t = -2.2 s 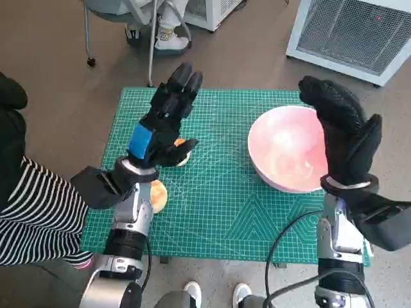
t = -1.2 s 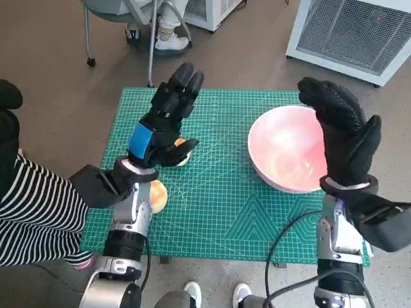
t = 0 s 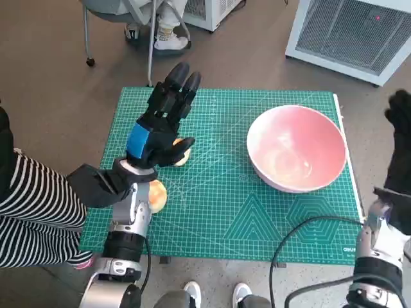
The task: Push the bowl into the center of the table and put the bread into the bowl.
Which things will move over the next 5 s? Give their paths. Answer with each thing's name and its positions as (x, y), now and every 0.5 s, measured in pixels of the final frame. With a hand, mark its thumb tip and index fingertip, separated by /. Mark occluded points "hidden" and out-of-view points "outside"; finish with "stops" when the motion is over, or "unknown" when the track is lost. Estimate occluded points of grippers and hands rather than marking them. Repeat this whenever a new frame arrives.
pink bowl: (297, 150) (297, 150) (297, 150) (282, 151) (261, 153) (248, 155) (244, 157) stops
left robot hand: (193, 139)/(185, 64) (193, 140)/(185, 65) (193, 141)/(184, 67) (191, 139)/(182, 65) (188, 141)/(180, 67) (188, 141)/(180, 69) (189, 141)/(181, 69) (191, 141)/(182, 69) (194, 140)/(186, 67) (188, 144)/(187, 71) (177, 145)/(183, 74)
right robot hand: (410, 132)/(395, 95) (406, 133)/(382, 110) (400, 135)/(369, 124) (365, 131)/(335, 123) (340, 126)/(311, 120) (326, 118)/(297, 114) (341, 108)/(305, 99) (382, 96)/(329, 78) (382, 116)/(311, 81) (373, 117)/(303, 83) (366, 118)/(297, 84)
human hand: outside outside (30, 144)/(42, 144) (24, 135)/(33, 131) (26, 144)/(32, 133) (19, 154)/(28, 146) (21, 153)/(30, 145) outside outside outside outside

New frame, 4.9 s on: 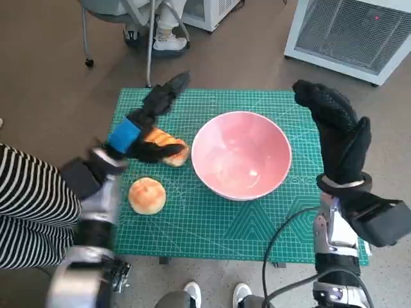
long striped bread: (169, 146) (169, 146) (169, 146) (169, 146) (169, 146) (169, 147) (170, 150) (169, 151) (173, 117) (190, 99) (215, 115)
left robot hand: (184, 148)/(187, 74) (161, 143)/(175, 80) (157, 150)/(180, 97) (157, 152)/(183, 107) (160, 155)/(181, 117) (162, 160)/(178, 130) (164, 162)/(179, 133) (164, 162)/(179, 141) (162, 130)/(179, 103) (176, 106)/(202, 77) (198, 118)/(230, 93)
right robot hand: (365, 118)/(297, 84) (368, 118)/(298, 84) (366, 119)/(296, 85) (367, 119)/(296, 84) (369, 119)/(298, 85) (371, 120)/(300, 86) (371, 121)/(301, 87) (371, 123)/(300, 89) (371, 124)/(301, 90) (370, 127)/(301, 93) (369, 129)/(300, 95)

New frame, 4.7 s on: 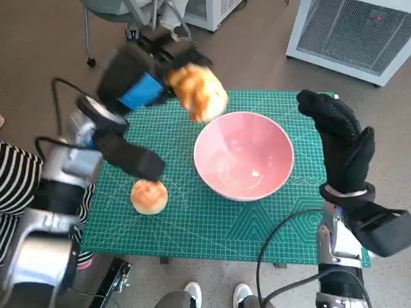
long striped bread: (197, 91) (227, 131) (229, 145) (231, 159) (233, 168) stops
round bread bun: (149, 196) (149, 196) (149, 196) (149, 196) (149, 196) (149, 196) (149, 196) (149, 196) (151, 195) (156, 186) (152, 191)
left robot hand: (182, 96)/(211, 67) (209, 133)/(243, 110) (209, 139)/(245, 107) (209, 146)/(246, 103) (192, 154)/(228, 102) (148, 172)/(185, 119) (129, 192)/(170, 144) (131, 203)/(172, 158) (144, 211)/(182, 173) (151, 205)/(184, 178) (150, 192)/(171, 182)
right robot hand: (370, 128)/(301, 94) (369, 130)/(299, 96) (369, 132)/(299, 97) (370, 134)/(299, 99) (369, 134)/(298, 99) (365, 133)/(296, 99) (356, 129)/(288, 97) (352, 128)/(284, 98) (356, 128)/(288, 98) (358, 129)/(288, 99) (361, 130)/(292, 100)

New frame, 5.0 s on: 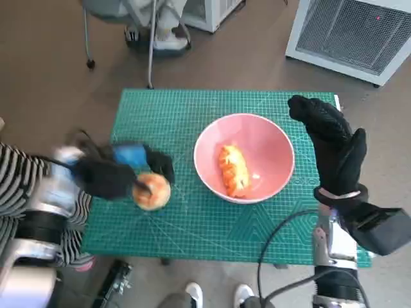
round bread bun: (152, 191) (164, 182) stops
left robot hand: (150, 192)/(171, 182) (155, 148)/(173, 139) (193, 147)/(210, 141) (217, 148)/(234, 144) (189, 156)/(223, 129) (158, 170)/(205, 116) (151, 183)/(195, 124) (155, 192)/(193, 141) (159, 198)/(191, 155) (160, 198)/(187, 168) (160, 194)/(181, 175)
right robot hand: (361, 130)/(292, 100) (360, 129)/(291, 99) (362, 129)/(292, 98) (366, 131)/(295, 100) (371, 134)/(300, 102) (370, 135)/(299, 101) (368, 134)/(298, 102) (367, 133)/(297, 102) stops

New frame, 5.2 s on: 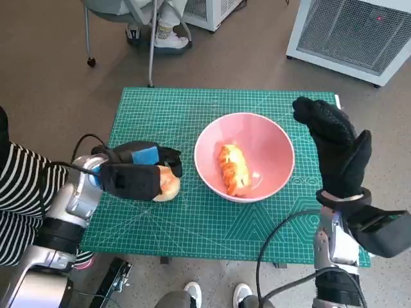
round bread bun: (162, 184) (164, 175) (181, 160) (198, 145) (215, 137) (236, 151) (255, 152) (259, 162) stops
left robot hand: (160, 193)/(179, 176) (162, 185)/(181, 168) (179, 173)/(199, 154) (195, 160)/(217, 141) (213, 152)/(236, 132) (223, 163)/(260, 130) (227, 156)/(262, 103) (234, 125)/(241, 47) (216, 112)/(216, 24) (201, 116)/(199, 30) (196, 123)/(195, 37)
right robot hand: (367, 131)/(296, 101) (365, 131)/(295, 101) (366, 132)/(296, 102) (366, 132)/(296, 102) (368, 133)/(297, 101) (371, 138)/(300, 105) (375, 137)/(303, 103) (380, 129)/(306, 95) (392, 109)/(311, 70) (395, 93)/(312, 54) (388, 86)/(306, 49)

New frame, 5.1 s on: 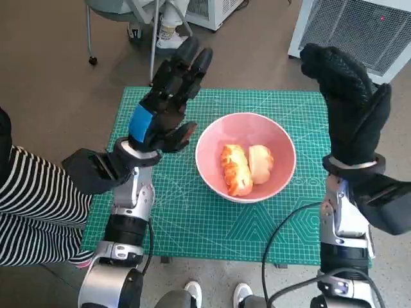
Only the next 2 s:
left robot hand: (196, 124)/(195, 38) (194, 123)/(192, 37) (194, 117)/(191, 36) (193, 116)/(191, 36) (189, 116)/(189, 37)
right robot hand: (387, 85)/(305, 48) (383, 84)/(302, 49) (382, 85)/(301, 51) (381, 86)/(301, 53) (380, 88)/(302, 56)

